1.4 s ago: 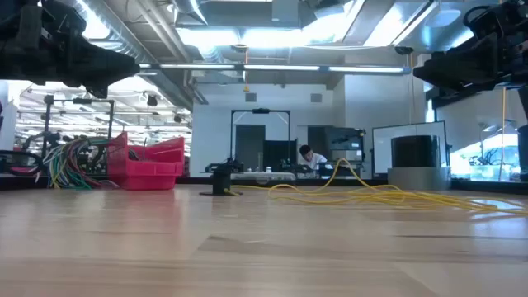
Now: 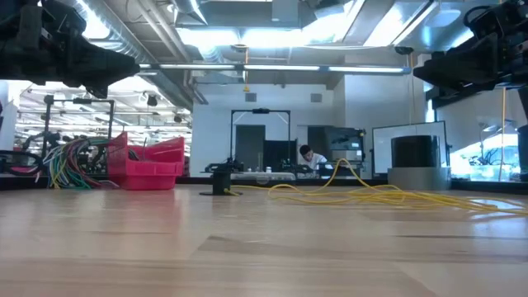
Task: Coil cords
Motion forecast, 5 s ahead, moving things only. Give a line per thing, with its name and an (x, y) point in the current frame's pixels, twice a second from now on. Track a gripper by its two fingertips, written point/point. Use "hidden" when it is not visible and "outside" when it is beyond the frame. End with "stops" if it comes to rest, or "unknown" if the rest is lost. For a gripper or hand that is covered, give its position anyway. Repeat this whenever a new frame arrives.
black spool: (221, 181) (221, 181) (221, 181) (221, 181) (221, 181) (221, 181) (221, 181) (221, 181) (221, 181) (223, 169) (229, 137)
robot's left gripper: (139, 71)/(135, 66) (139, 71)/(135, 66) (139, 71)/(135, 66) (139, 70)/(135, 67) (139, 45)/(135, 39) (136, 26)/(133, 20) (137, 28)/(136, 24) stops
robot's right gripper: (422, 70)/(413, 76) (422, 70)/(413, 76) (422, 70)/(413, 76) (422, 70)/(413, 76) (414, 61)/(408, 68) (434, 8)/(420, 26) (371, 14)/(370, 21) (294, 92)/(291, 84) (262, 161)/(254, 148) (239, 173)/(232, 158) (232, 169)/(231, 166)

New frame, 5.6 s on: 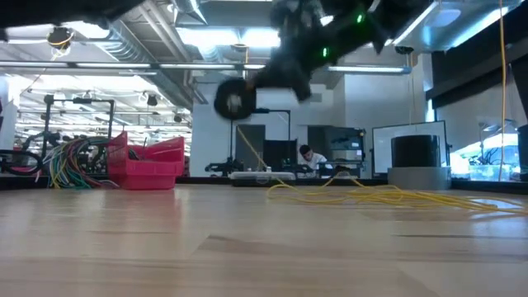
black spool: (235, 99) (231, 55) (232, 58) (230, 55) (230, 51) (229, 42) (232, 25) (237, 17) stops
robot's left gripper: outside (226, 45)/(225, 44) (223, 48)/(222, 46) (224, 46)/(222, 45) (224, 42)/(223, 41) (219, 39)/(219, 39) (223, 16)/(223, 16) (226, 7)/(226, 7) stops
robot's right gripper: (248, 80)/(248, 80) (246, 49)/(246, 49) (248, 54)/(248, 54) (248, 50)/(248, 50) (245, 41)/(245, 42) (292, 46)/(295, 46) (281, 65)/(286, 65) (248, 74)/(255, 74) (248, 77)/(254, 78) (250, 78)/(253, 79) (241, 68)/(248, 72)

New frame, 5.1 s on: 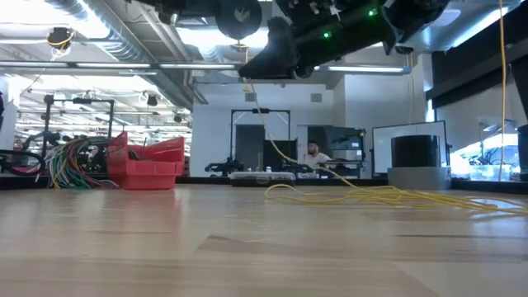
black spool: (238, 16) (236, 15) (234, 10) (234, 8) (234, 4) (234, 5) (234, 6) (240, 6) (250, 7) (258, 24) (256, 51)
robot's left gripper: (226, 10)/(226, 10) (223, 3)/(223, 3) (222, 1)/(222, 1) (222, 0)/(222, 0) outside outside outside (226, 4)/(226, 4) outside (247, 19)/(247, 19) (245, 44)/(245, 44)
robot's right gripper: (243, 75)/(248, 76) (252, 95)/(255, 95) (257, 96)/(261, 94) (268, 91)/(272, 91) (270, 102)/(272, 105) (270, 98)/(272, 101) (260, 96)/(261, 96) (239, 74)/(239, 74) (236, 68)/(236, 68) (219, 21)/(219, 21) (250, 10)/(250, 10)

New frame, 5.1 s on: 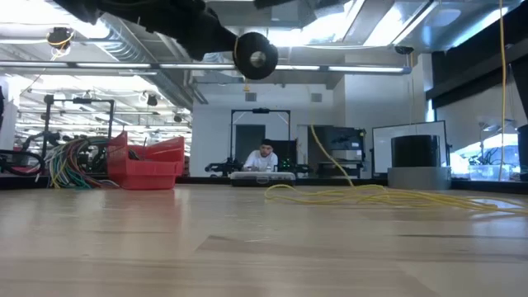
black spool: (255, 56) (246, 16) (243, 2) (243, 1) (243, 2) (243, 2) (243, 2) (243, 2) (243, 2) (247, 1) (249, 0)
robot's left gripper: (245, 43)/(245, 43) outside outside outside outside outside outside outside outside outside outside
robot's right gripper: (263, 8)/(263, 8) (310, 43)/(310, 43) (262, 62)/(262, 62) (223, 37)/(223, 37) (229, 49)/(236, 55) (277, 27)/(280, 35) (293, 20)/(298, 28) (292, 105)/(297, 104) (285, 101)/(288, 101) (274, 87)/(275, 87) (263, 95)/(265, 95)

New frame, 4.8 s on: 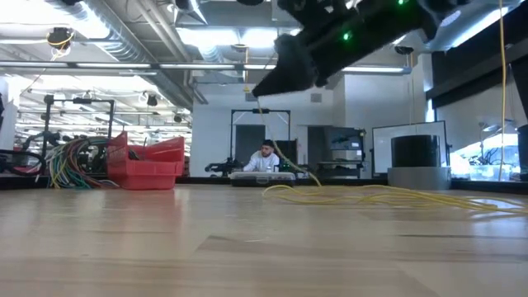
robot's left gripper: outside outside outside outside outside outside outside outside outside (263, 34)/(262, 29) (299, 49)/(302, 46)
robot's right gripper: (258, 94)/(258, 94) (310, 41)/(312, 43) outside outside outside outside outside outside outside stops

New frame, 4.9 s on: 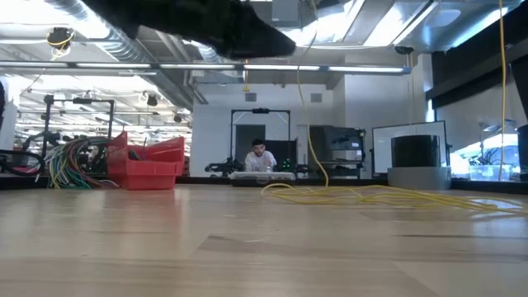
black spool: hidden hidden hidden (281, 1) (278, 26) (272, 44) (257, 40) (242, 35) (240, 16) (238, 13) (232, 20)
yellow cord: (368, 189) (360, 189) (351, 189) (343, 190) stops
robot's left gripper: (294, 49)/(296, 46) (303, 66)/(306, 64) (281, 68)/(281, 68) (235, 28)/(235, 28) (230, 27)/(230, 27) outside outside (262, 12)/(262, 12) (262, 15)/(262, 15) (263, 9)/(263, 9) outside
robot's right gripper: outside outside outside outside (287, 29)/(287, 29) (288, 48)/(288, 48) (266, 51)/(267, 51) (256, 32)/(256, 32) (254, 14)/(255, 15) (252, 14)/(253, 14) (247, 17)/(247, 17)

